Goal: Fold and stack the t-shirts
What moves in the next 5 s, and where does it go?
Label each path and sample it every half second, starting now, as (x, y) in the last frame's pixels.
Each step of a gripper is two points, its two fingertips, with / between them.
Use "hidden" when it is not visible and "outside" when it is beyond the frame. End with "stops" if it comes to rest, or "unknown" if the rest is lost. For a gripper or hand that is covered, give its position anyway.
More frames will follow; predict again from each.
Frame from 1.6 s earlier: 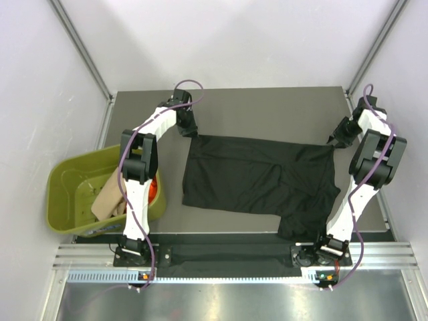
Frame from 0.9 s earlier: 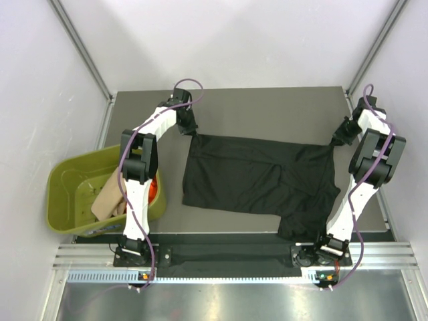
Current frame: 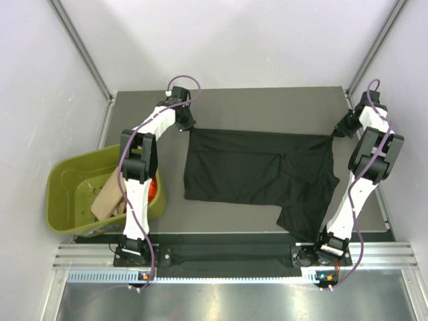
black t-shirt: (263, 174) (259, 159) (256, 149) stops
robot's left gripper: (191, 129)/(191, 129) (187, 120)/(187, 120) (179, 109)/(186, 105) (177, 119)/(187, 114) (192, 135)/(200, 134) (200, 172)/(204, 172) (183, 175)/(192, 176) (180, 176)/(189, 176) (183, 176)/(185, 176) stops
robot's right gripper: (333, 136)/(333, 136) (323, 115)/(323, 115) (313, 102)/(316, 105) (325, 113)/(335, 121) (301, 159)/(314, 166) (298, 185)/(311, 191) (297, 184)/(310, 190) (297, 186)/(310, 192) (307, 192)/(316, 198) (303, 205)/(311, 211) (302, 202)/(306, 205)

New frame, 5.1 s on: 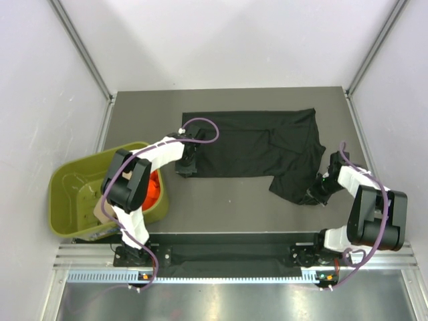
black t-shirt: (255, 148) (255, 147) (252, 140) (251, 136) (250, 134) stops
robot's left gripper: (185, 176)/(185, 176) (185, 176)/(185, 176) (183, 157)/(183, 157) (182, 144)/(182, 144) (182, 134)/(182, 134) (185, 133)/(185, 133) (185, 131)/(185, 131) (186, 129)/(186, 129) (187, 129)/(187, 129) (187, 129)/(187, 129) (183, 129)/(192, 126)
robot's right gripper: (303, 203)/(303, 203) (312, 189)/(312, 189) (317, 165)/(317, 165) (319, 141)/(319, 141) (318, 126)/(318, 126) (317, 120)/(317, 120) (312, 120)/(312, 120) (309, 115)/(309, 115) (304, 115)/(304, 115) (305, 107)/(305, 107) (302, 104)/(305, 109)

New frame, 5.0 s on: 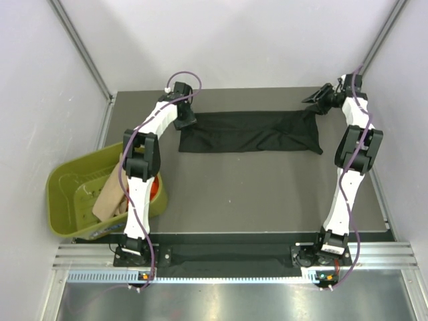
robot's left gripper: (183, 129)/(192, 126) (198, 138)/(202, 137) (198, 150)/(201, 149) (197, 150)/(200, 150) (191, 146)/(194, 146) (188, 144)/(191, 143) (188, 144)/(191, 143) (189, 139)/(193, 138) (196, 142)/(200, 141) (195, 147)/(200, 146) (196, 145)/(201, 144)
robot's right gripper: (302, 103)/(306, 109) (320, 132)/(325, 136) (317, 149)/(324, 152) (315, 147)/(321, 150) (319, 144)/(319, 144) (323, 140)/(323, 140) (324, 140)/(331, 143) (315, 139)/(327, 145) (305, 147)/(315, 158) (310, 144)/(317, 153) (323, 141)/(323, 141)

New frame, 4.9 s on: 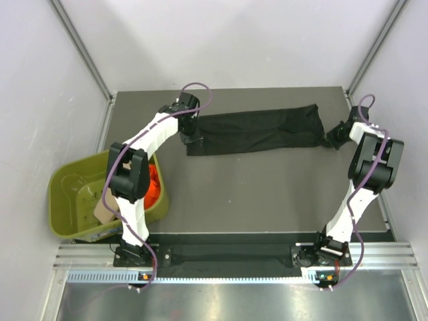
robot's right gripper: (320, 144)/(320, 144) (328, 133)/(339, 141) (301, 116)/(306, 120) (295, 120)/(301, 125) (296, 120)/(302, 126) (295, 122)/(298, 124) (271, 106)/(275, 110) (299, 97)/(308, 106) (324, 127)/(330, 132) (330, 127)/(336, 132) (324, 125)/(328, 128)

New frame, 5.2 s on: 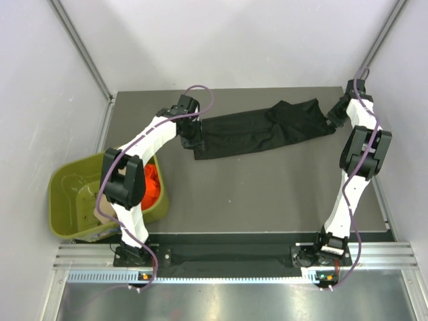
robot's left gripper: (197, 149)/(203, 148) (197, 149)/(203, 148) (198, 150)/(204, 149) (198, 149)/(204, 148) (198, 149)/(204, 148) (199, 149)/(205, 148) (199, 149)/(205, 148) (198, 149)/(205, 148) (194, 150)/(204, 149) (193, 157)/(203, 157) (191, 156)/(201, 156)
robot's right gripper: (325, 123)/(328, 126) (325, 128)/(328, 131) (327, 129)/(327, 129) (331, 130)/(331, 130) (334, 137)/(334, 137) (335, 143)/(335, 143) (337, 140)/(338, 140) (339, 140)/(340, 141) (334, 139)/(346, 147) (322, 141)/(332, 152) (326, 140)/(337, 153)

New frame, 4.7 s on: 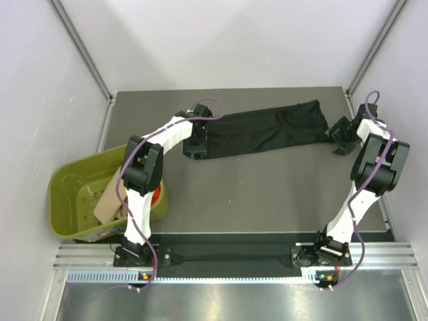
black t-shirt: (263, 131) (263, 131) (262, 131) (262, 131) (262, 131) (263, 131) (261, 135) (257, 144) (253, 154) stops
robot's left gripper: (191, 157)/(200, 157) (192, 154)/(202, 152) (190, 149)/(199, 145) (195, 153)/(202, 149) (193, 162)/(200, 157) (198, 160)/(198, 160) (200, 170)/(200, 170) (218, 194)/(218, 194) (229, 198)/(241, 198) (206, 154)/(216, 152) (195, 175)/(206, 174)
robot's right gripper: (323, 140)/(334, 152) (326, 140)/(337, 153) (327, 140)/(338, 153) (327, 141)/(338, 153) (327, 141)/(338, 153) (327, 140)/(337, 152) (329, 136)/(332, 140) (314, 116)/(314, 116) (301, 107)/(309, 114) (296, 120)/(312, 130) (287, 139)/(299, 147)

